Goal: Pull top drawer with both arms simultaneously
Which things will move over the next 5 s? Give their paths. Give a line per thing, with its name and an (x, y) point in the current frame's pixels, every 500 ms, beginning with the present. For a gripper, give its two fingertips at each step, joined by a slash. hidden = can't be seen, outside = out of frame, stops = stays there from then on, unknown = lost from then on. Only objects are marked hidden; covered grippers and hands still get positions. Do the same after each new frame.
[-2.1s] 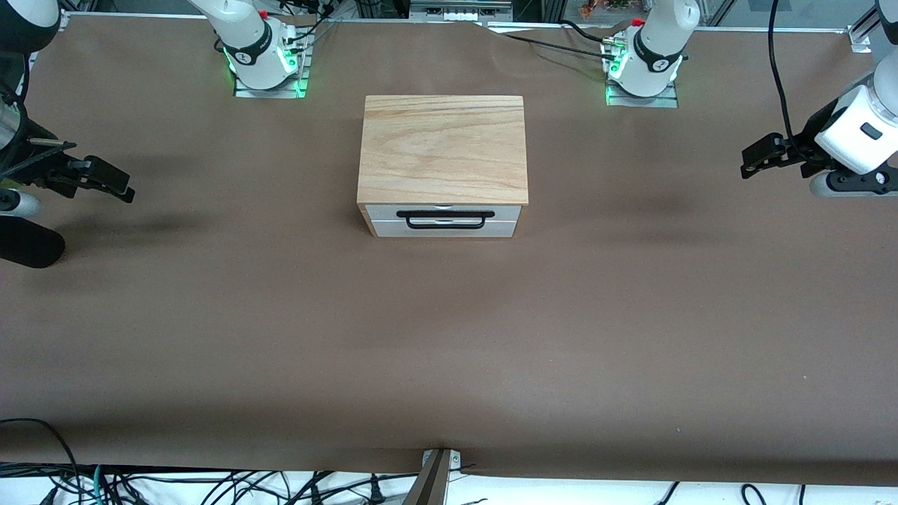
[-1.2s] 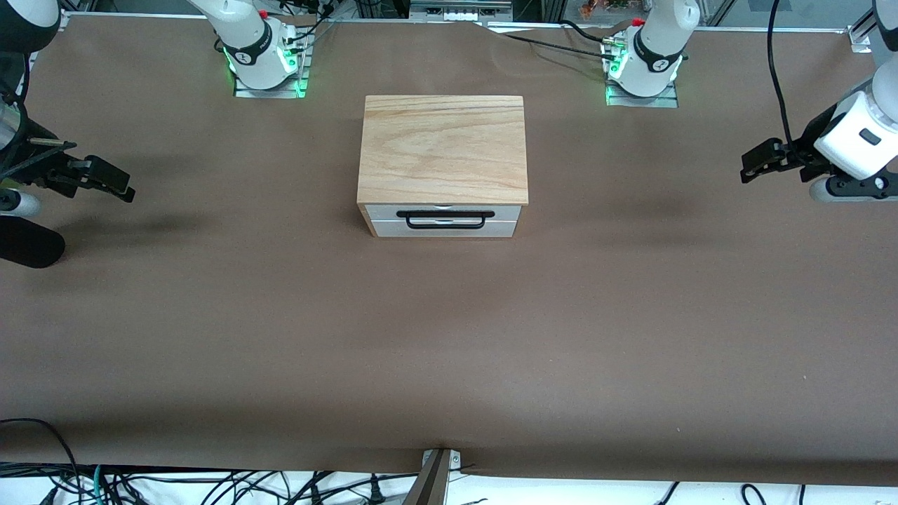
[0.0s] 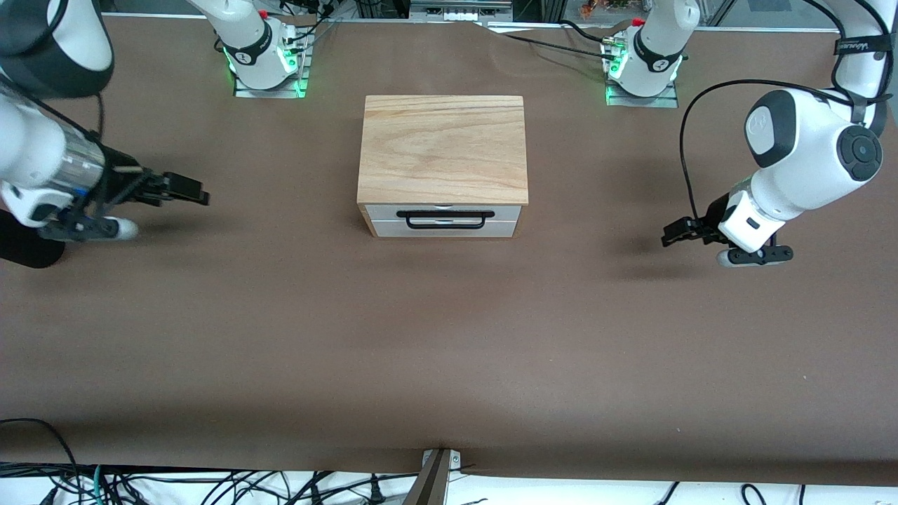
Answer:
robot's left gripper: (663, 242)/(701, 240) (612, 235)/(634, 246) (564, 233)/(568, 247) (520, 228)/(516, 245) (490, 224)/(486, 237) (480, 221)/(479, 233) (474, 220)/(474, 230) stops
robot's right gripper: (161, 201)/(205, 200) (260, 219)/(286, 215) (327, 224)/(336, 212) (380, 225)/(382, 211) (411, 228)/(411, 216) (419, 224)/(419, 219) stops

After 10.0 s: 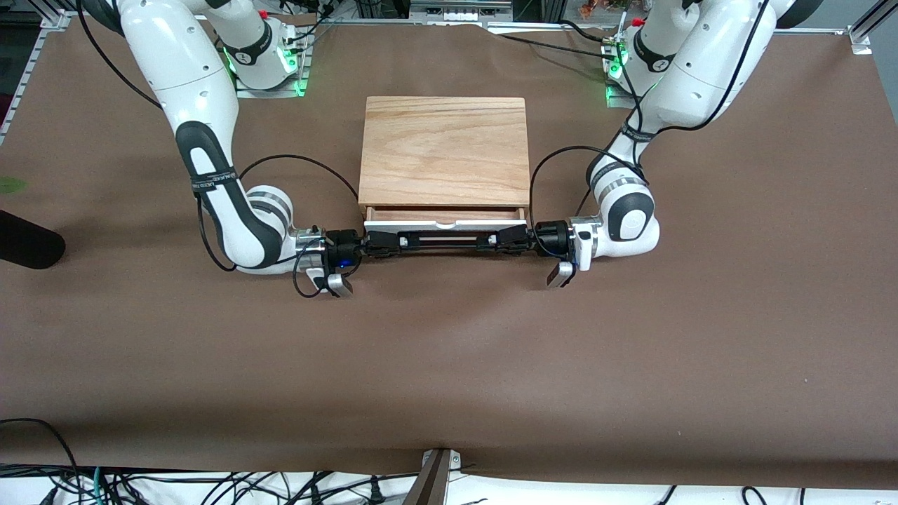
robot's left gripper: (476, 243)/(476, 246) (476, 244)/(475, 247) (475, 244)/(475, 247) (475, 244)/(475, 247) (475, 244)/(475, 247) (471, 249)/(471, 251) (475, 248)/(474, 251) (475, 248)/(474, 251) (479, 244)/(477, 254) (488, 249)/(485, 263) (574, 265)/(566, 276)

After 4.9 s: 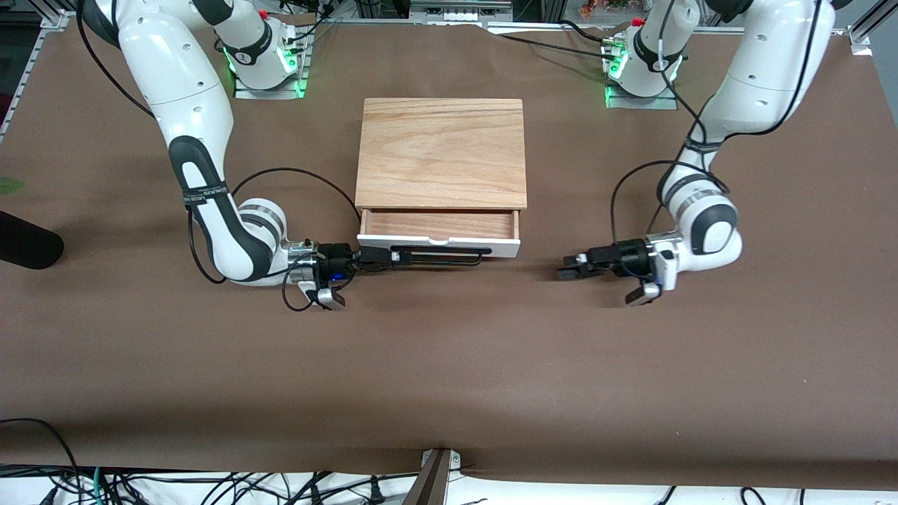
white-fronted wooden top drawer: (441, 198) (441, 200) (440, 205) (439, 212) (439, 216) (439, 220) stops
robot's left gripper: (562, 263)/(555, 273) (596, 263)/(591, 271) (627, 252)/(624, 260) (638, 242)/(641, 250) (655, 231)/(665, 236) (674, 215)/(706, 216) (710, 198)/(757, 201) (736, 194)/(787, 195) stops
robot's right gripper: (414, 258)/(413, 256) (414, 260)/(413, 258) (413, 265)/(413, 263) (413, 274)/(412, 272) (412, 280)/(411, 278) (412, 283)/(411, 281) (405, 293)/(403, 290) (386, 304)/(387, 294) (318, 302)/(340, 288) (212, 302)/(253, 286) (104, 236)/(157, 226)

